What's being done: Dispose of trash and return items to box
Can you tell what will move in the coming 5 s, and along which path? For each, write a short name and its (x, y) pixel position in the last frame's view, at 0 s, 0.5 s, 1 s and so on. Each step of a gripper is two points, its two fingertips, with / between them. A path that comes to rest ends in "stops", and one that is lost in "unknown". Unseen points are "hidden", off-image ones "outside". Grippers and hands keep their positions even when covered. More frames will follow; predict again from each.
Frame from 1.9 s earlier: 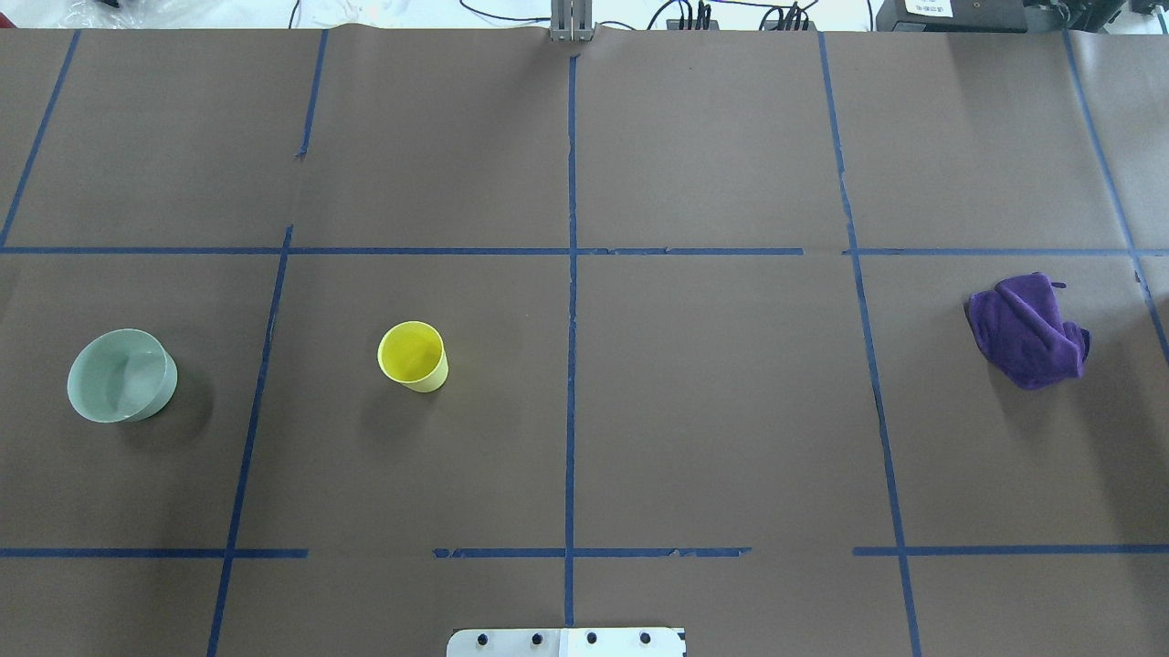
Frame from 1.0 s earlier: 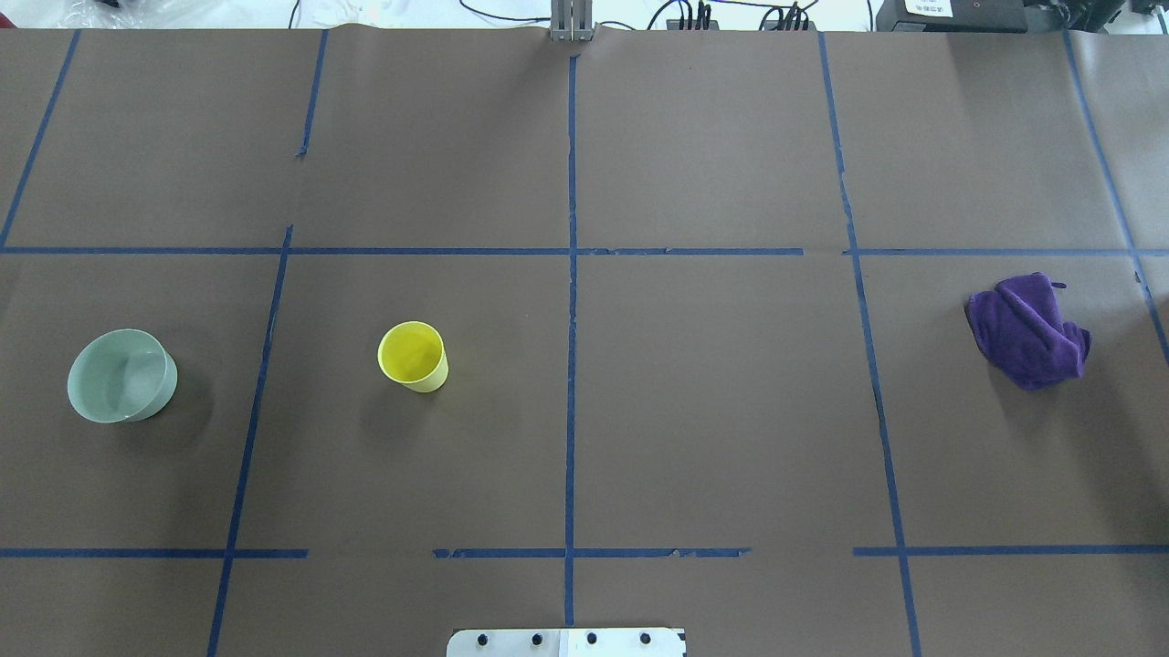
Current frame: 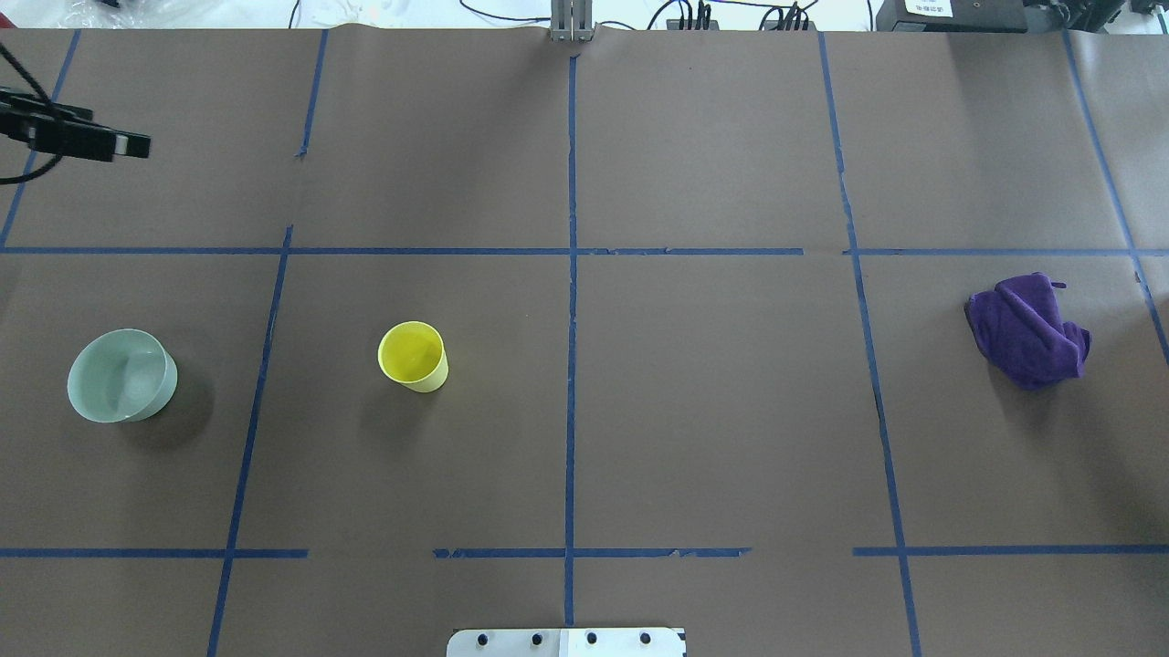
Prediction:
yellow cup: (413, 356) (413, 356) (413, 356) (413, 356) (392, 325) (294, 254) hidden hidden hidden hidden hidden
left gripper: (150, 141)/(146, 153) (334, 222)/(332, 235) (401, 302)/(400, 315) (411, 343)/(411, 355) (377, 319)/(375, 327) (265, 244)/(263, 251) outside outside outside outside outside

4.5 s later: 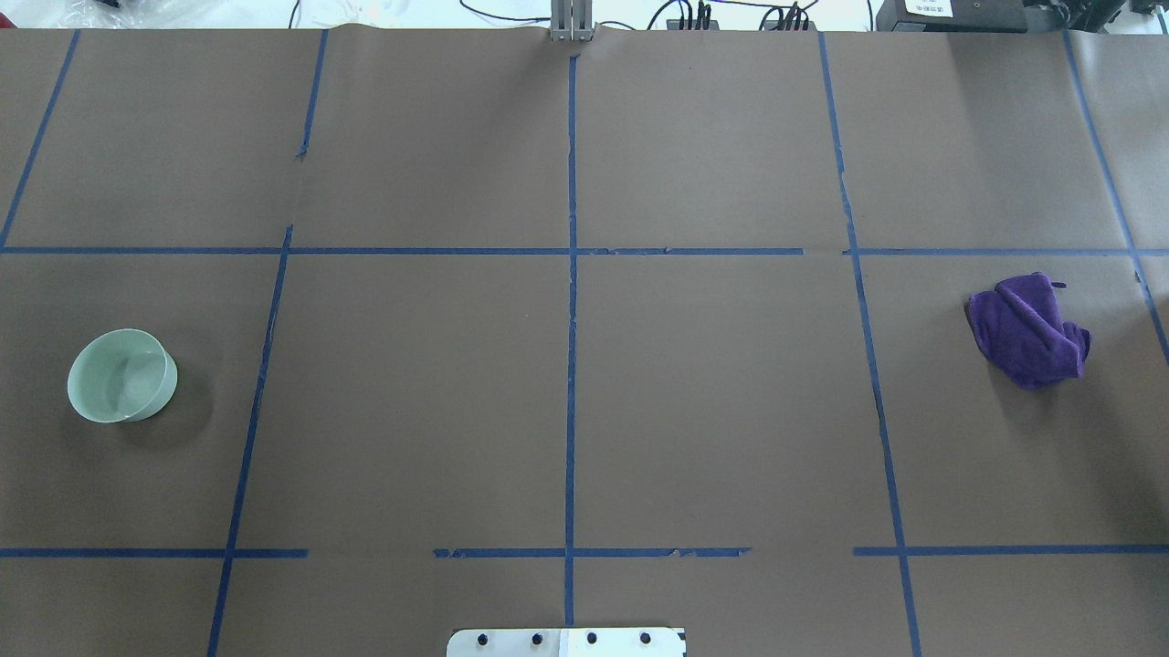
right gripper: outside outside outside (1154, 243)/(1156, 256) (1096, 311)/(1100, 324) (1052, 357)/(1057, 369) (1042, 354)/(1045, 365) (1090, 319)/(1094, 327) outside outside outside

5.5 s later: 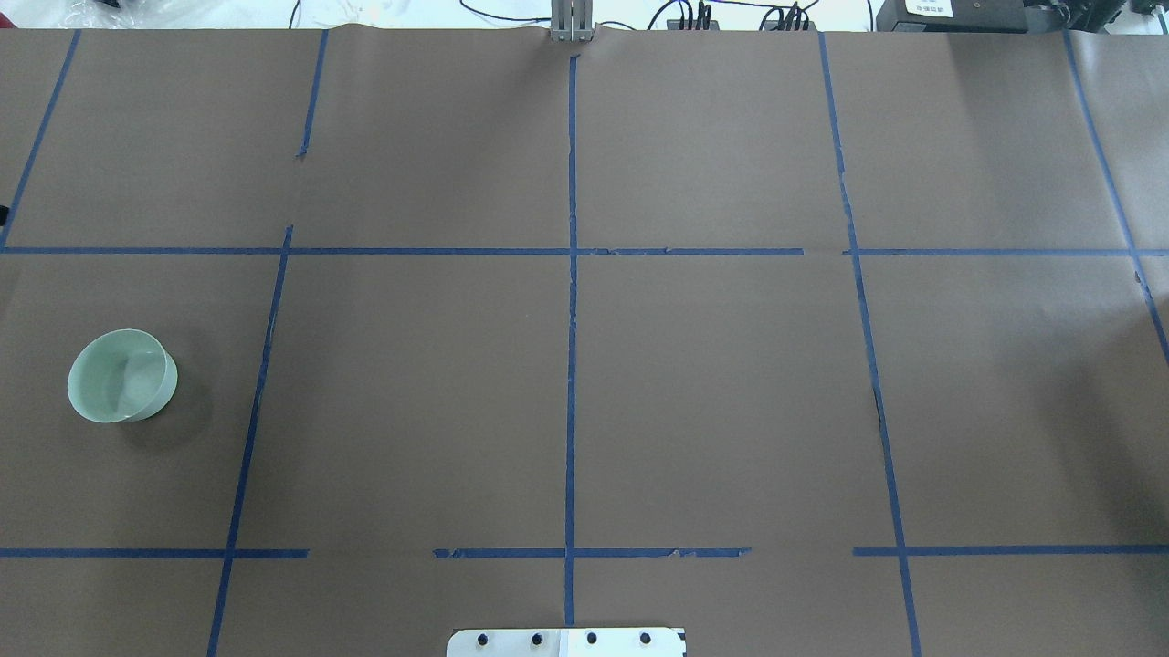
pale green bowl: (122, 376) (122, 376) (122, 376) (78, 355) (22, 329) hidden hidden hidden hidden hidden hidden
left gripper: (7, 210)/(5, 223) (92, 323)/(89, 336) (100, 349)/(98, 359) outside outside outside outside outside outside outside outside

